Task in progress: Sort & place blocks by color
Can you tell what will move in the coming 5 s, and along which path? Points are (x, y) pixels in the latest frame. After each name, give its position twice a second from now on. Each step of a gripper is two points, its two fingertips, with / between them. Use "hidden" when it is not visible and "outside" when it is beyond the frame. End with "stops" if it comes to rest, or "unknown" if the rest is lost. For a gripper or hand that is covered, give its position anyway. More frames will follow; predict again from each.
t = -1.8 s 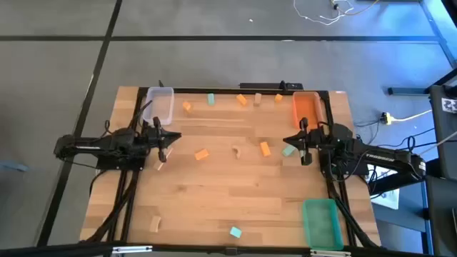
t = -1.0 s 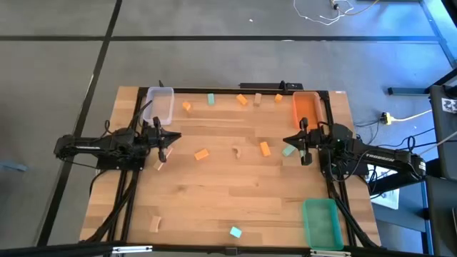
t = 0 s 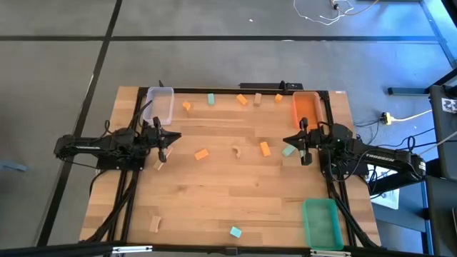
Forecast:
robot's left gripper: (181, 135)/(182, 136) (181, 135)/(182, 136) (181, 138)/(182, 139) (178, 133)/(178, 135) (183, 126)/(185, 135) (183, 125)/(187, 134) (186, 141)/(186, 151) (189, 141)/(191, 152) (196, 147)/(200, 157) (196, 147)/(201, 156) (201, 147)/(206, 157)

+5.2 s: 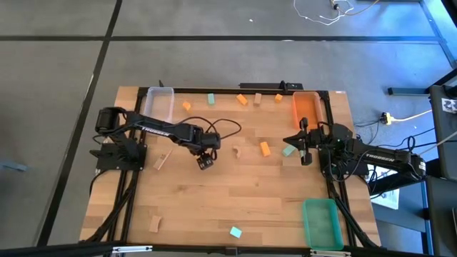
robot's left gripper: (201, 148)/(206, 158) (202, 151)/(205, 161) (202, 155)/(204, 159) (203, 151)/(205, 155) (199, 130)/(202, 133) (173, 107)/(178, 109) (161, 101)/(166, 101) (160, 104)/(165, 104) (159, 103)/(166, 105) (164, 96)/(172, 98) (179, 107)/(185, 111)
robot's right gripper: (283, 140)/(283, 140) (282, 140)/(282, 139) (283, 140)/(283, 139) (283, 140)/(283, 139) (283, 139)/(283, 138) (290, 130)/(290, 129) (288, 123)/(288, 122) (281, 125)/(281, 125) (280, 125)/(281, 124) (279, 122)/(279, 122) (278, 123)/(279, 120)

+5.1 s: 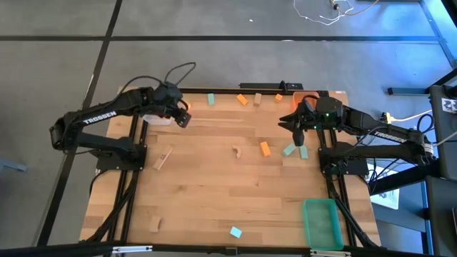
robot's left gripper: (181, 110)/(187, 115) (188, 126)/(192, 133) (190, 136)/(192, 144) (190, 136)/(192, 144) (190, 136)/(192, 144) (190, 136)/(191, 145) (190, 136)/(191, 145) (190, 136)/(191, 145) (190, 136)/(191, 145) (190, 136)/(192, 145) (197, 135)/(197, 144)
robot's right gripper: (278, 124)/(279, 120) (275, 124)/(278, 116) (274, 128)/(277, 121) (280, 126)/(288, 122) (269, 140)/(277, 135) (263, 146)/(272, 142) (262, 151)/(271, 147) (260, 151)/(268, 146) (259, 152)/(264, 148) (242, 149)/(245, 146) (216, 126)/(219, 123)

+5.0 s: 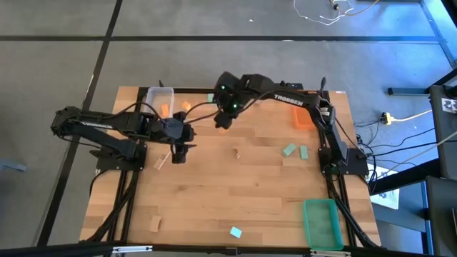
orange rectangular block: hidden (219, 119) (224, 132) (210, 119) (200, 96) (193, 86) stops
robot's left gripper: (197, 135)/(197, 144) (199, 122)/(200, 132) (196, 124)/(194, 135) (198, 125)/(198, 135) (188, 109)/(193, 118) (182, 99)/(189, 106) (183, 94)/(191, 101) (187, 90)/(195, 97) (187, 87)/(196, 94) stops
robot's right gripper: (216, 126)/(219, 123) (211, 118)/(212, 114) (220, 137)/(218, 132) (207, 125)/(208, 119) (195, 96)/(197, 92) (189, 91)/(191, 85) (186, 89)/(188, 83) (185, 92)/(186, 86) stops

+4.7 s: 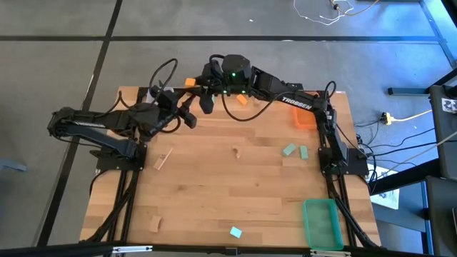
orange rectangular block: (190, 85) (191, 87) (200, 96) (213, 109) hidden hidden (217, 155) stops
robot's left gripper: (189, 88)/(195, 92) (189, 88)/(194, 93) (179, 94)/(183, 98) (178, 107)/(181, 112) (178, 113)/(180, 118) (177, 112)/(180, 117) (177, 114)/(179, 120) (179, 128)/(180, 133) (193, 135)/(194, 140) (195, 136)/(196, 141) (197, 137)/(197, 142)
robot's right gripper: (184, 93)/(186, 87) (185, 91)/(187, 85) (193, 95)/(195, 89) (225, 123)/(227, 118) (217, 145)/(219, 140) (215, 159)/(216, 154) (214, 161)/(218, 150) (214, 140)/(218, 125) (226, 136)/(229, 119) (252, 123)/(261, 106) (259, 135)/(266, 120)

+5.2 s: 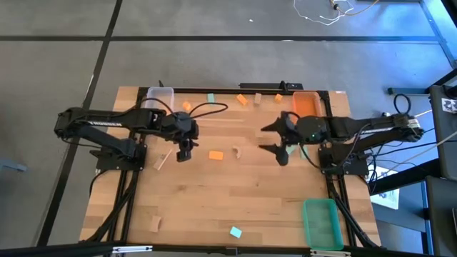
robot's left gripper: (198, 140)/(198, 144) (206, 143)/(206, 147) (208, 142)/(208, 146) (208, 138)/(210, 145) (214, 141)/(214, 153) (217, 146)/(216, 157) (216, 150)/(215, 162) (216, 152)/(215, 159) (215, 148)/(214, 154) (195, 113)/(198, 117) (163, 97)/(169, 99)
robot's right gripper: (258, 147)/(260, 131) (258, 156)/(258, 141) (258, 156)/(258, 141) (258, 156)/(258, 141) (258, 156)/(258, 141) (258, 156)/(258, 141) (258, 156)/(258, 141) (258, 156)/(258, 141) (258, 156)/(258, 141) (257, 154)/(257, 138) (255, 131)/(262, 117)

